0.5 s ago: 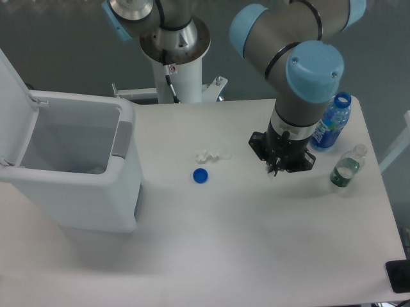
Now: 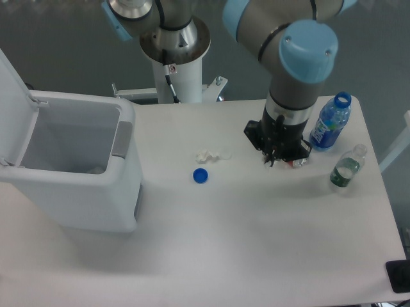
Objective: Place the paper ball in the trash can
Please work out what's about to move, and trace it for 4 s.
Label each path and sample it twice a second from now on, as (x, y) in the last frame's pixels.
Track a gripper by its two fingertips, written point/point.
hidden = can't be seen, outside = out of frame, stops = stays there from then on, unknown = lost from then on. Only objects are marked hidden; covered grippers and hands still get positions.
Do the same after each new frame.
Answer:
white crumpled paper ball: (268, 162) (223, 143) (178, 123) (116, 124) (90, 144) hidden hidden hidden hidden
gripper: (271, 161)/(271, 161) (245, 141)/(245, 141) (186, 118)/(186, 118) (117, 121)/(117, 121) (96, 137)/(83, 127) (102, 142)/(65, 113) (161, 143)/(120, 121) (259, 142)/(217, 128) (302, 156)/(265, 138)

